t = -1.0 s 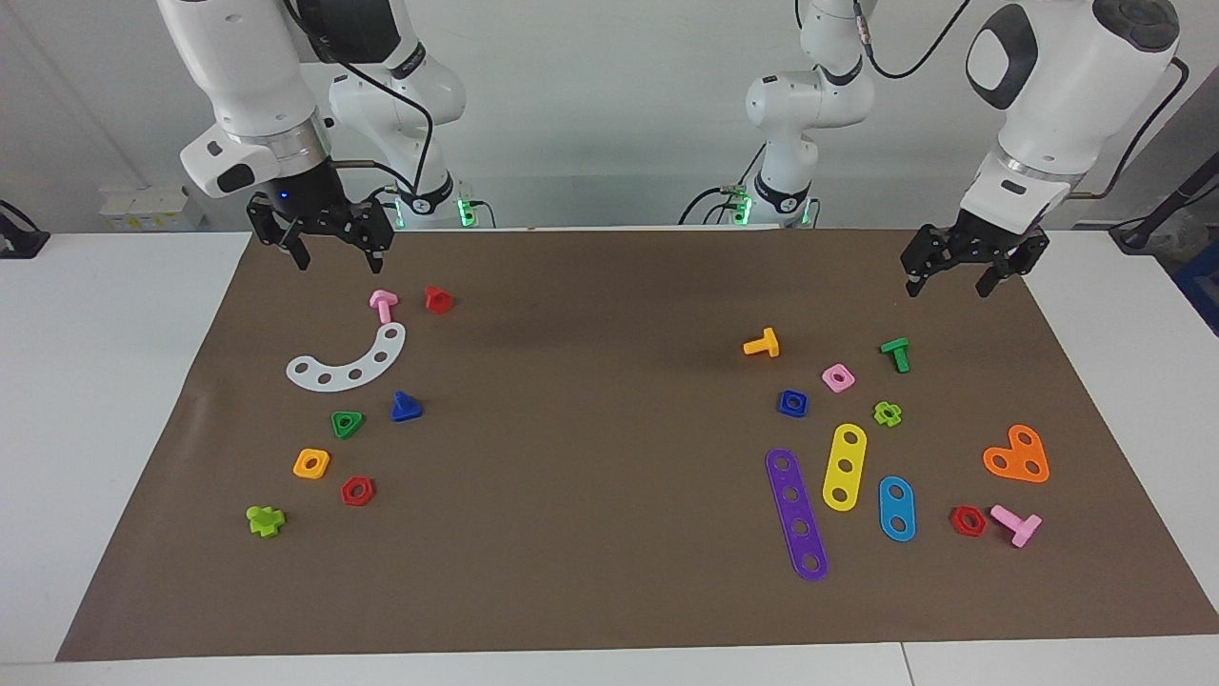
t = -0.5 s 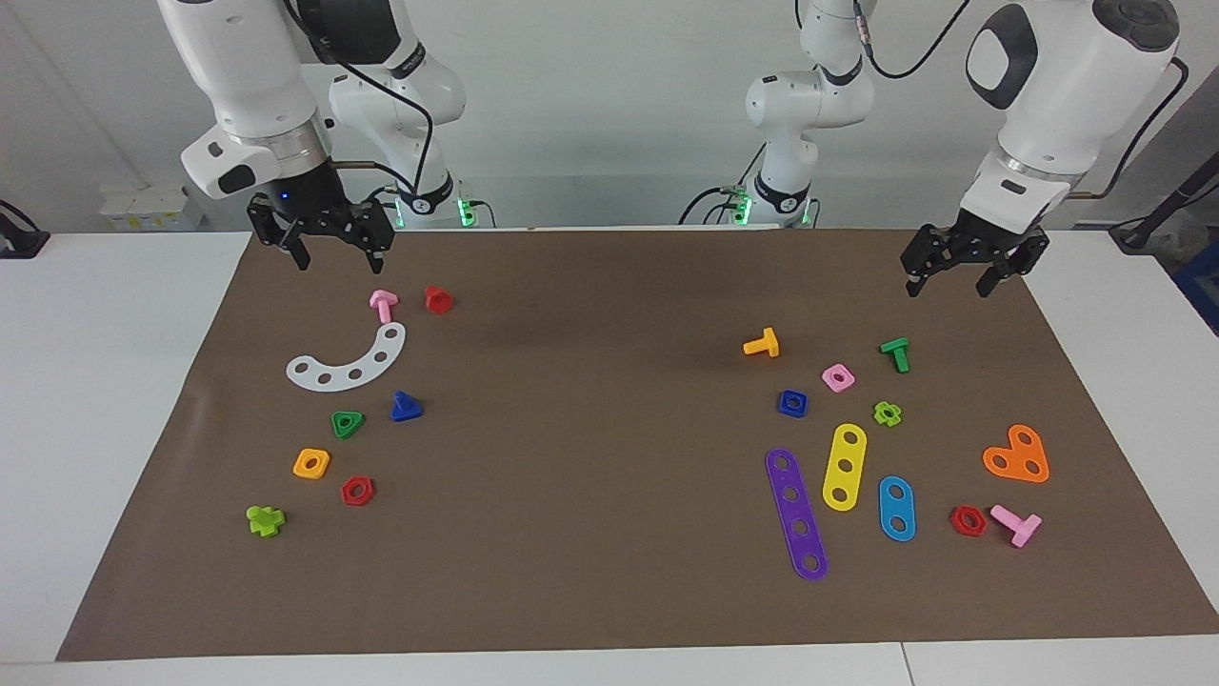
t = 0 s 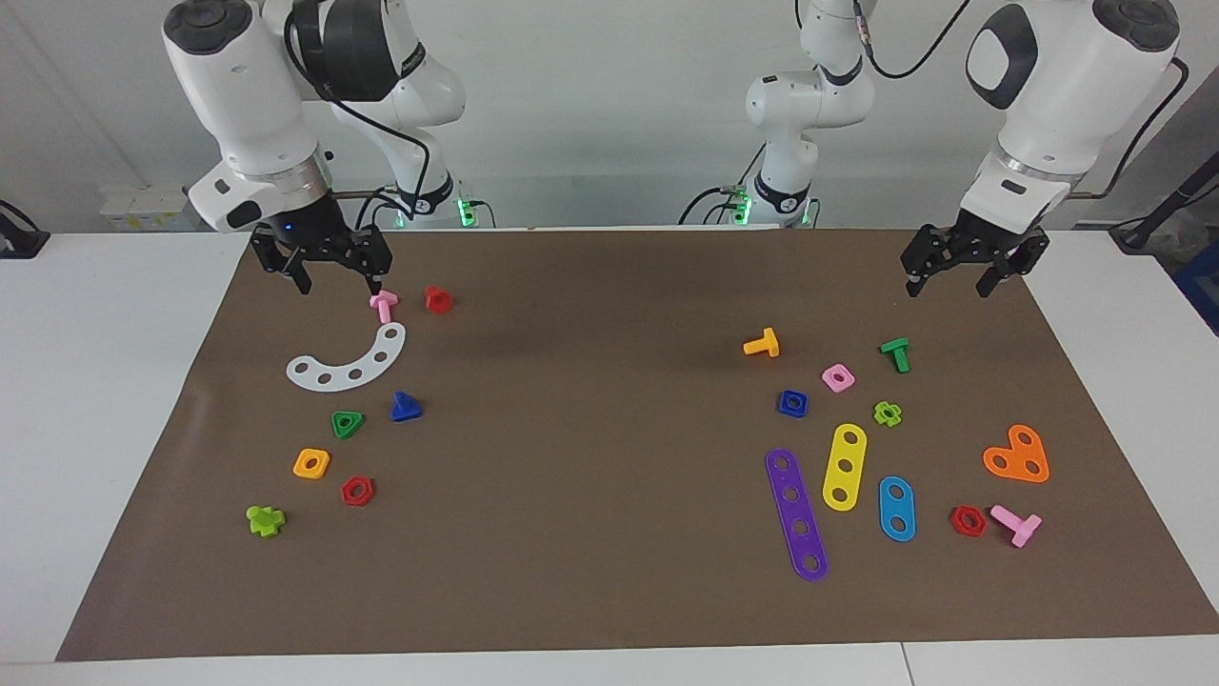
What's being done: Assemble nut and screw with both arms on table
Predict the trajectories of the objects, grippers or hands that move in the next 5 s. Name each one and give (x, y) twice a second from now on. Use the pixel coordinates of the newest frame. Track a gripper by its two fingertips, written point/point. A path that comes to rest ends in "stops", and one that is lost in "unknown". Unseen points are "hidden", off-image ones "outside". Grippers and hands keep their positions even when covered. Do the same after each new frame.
blue triangular-head screw: (406, 406) (406, 406) (406, 406) (406, 406) (406, 406) (409, 406) (439, 405) (533, 401) (595, 405) (606, 406) (606, 406)
blue square nut: (792, 402) (792, 402) (792, 402) (792, 402) (795, 403) (801, 403) (802, 402) (783, 410) (722, 406) (685, 406) (621, 395)
robot's left gripper: (917, 290)/(982, 289) (910, 294)/(975, 294) (843, 371)/(901, 375) (792, 395)/(842, 401) (775, 407)/(819, 419) (784, 406)/(810, 414) (790, 406)/(817, 408) (771, 420)/(798, 418) (709, 417)/(735, 413) (674, 415)/(701, 412) (611, 404)/(637, 402)
robot's right gripper: (309, 288)/(375, 290) (325, 344)/(381, 345) (357, 391)/(405, 391) (377, 404)/(416, 403) (384, 404)/(414, 403) (391, 403)/(410, 403) (427, 403)/(438, 403) (528, 394)/(538, 395) (597, 400)/(608, 402) (582, 398)/(619, 402) (504, 362)/(561, 371)

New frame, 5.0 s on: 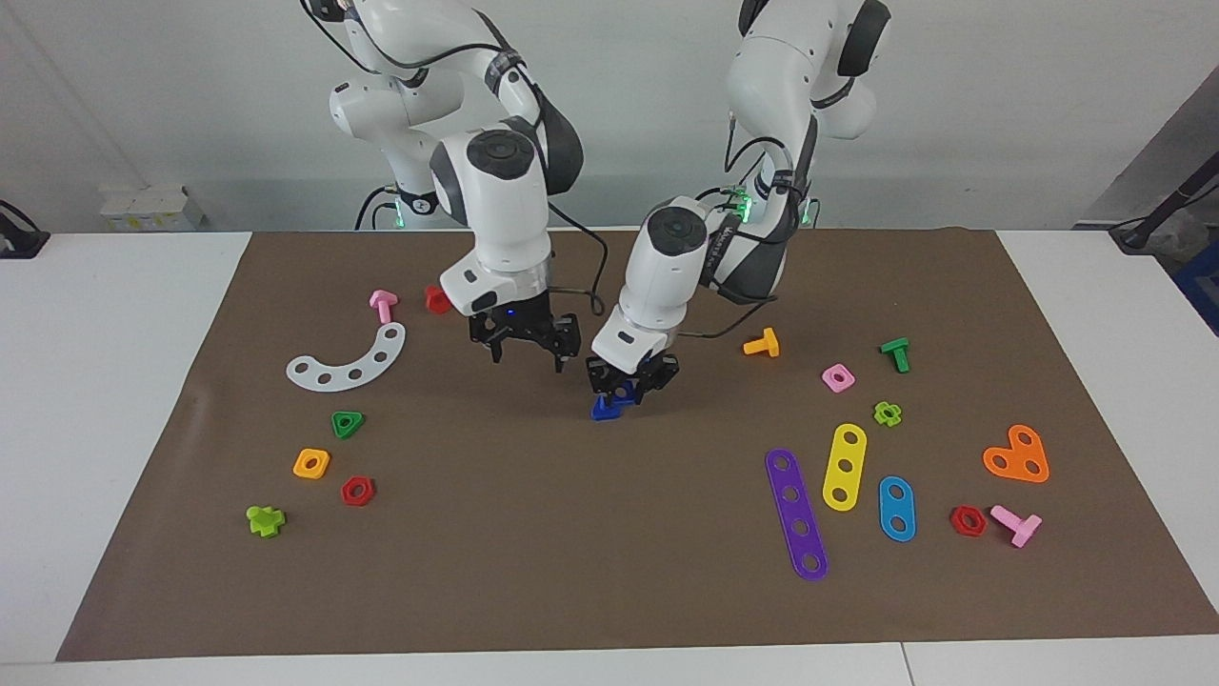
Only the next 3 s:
robot's left gripper: (607, 402)/(634, 401) (585, 393)/(611, 392) (596, 403)/(622, 402) (596, 405)/(621, 404) (599, 411)/(652, 408) (807, 379)/(866, 372) (918, 302)/(977, 295)
robot's right gripper: (499, 360)/(556, 369) (394, 326)/(457, 332) (318, 315)/(383, 319) (303, 306)/(370, 310) (305, 294)/(373, 296) (309, 289)/(376, 291) (305, 282)/(373, 285)

